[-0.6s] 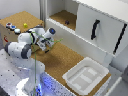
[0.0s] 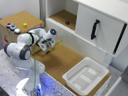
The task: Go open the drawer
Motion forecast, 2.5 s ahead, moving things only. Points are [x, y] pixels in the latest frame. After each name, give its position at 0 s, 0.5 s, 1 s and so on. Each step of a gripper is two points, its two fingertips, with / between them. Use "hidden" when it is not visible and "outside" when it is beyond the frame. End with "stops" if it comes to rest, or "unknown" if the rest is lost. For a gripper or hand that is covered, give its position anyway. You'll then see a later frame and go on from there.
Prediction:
gripper: [47, 43]/[46, 42] [48, 44]/[47, 42] [49, 44]/[48, 43] [51, 45]/[49, 43] [54, 45]/[50, 40] [56, 40]/[51, 35]

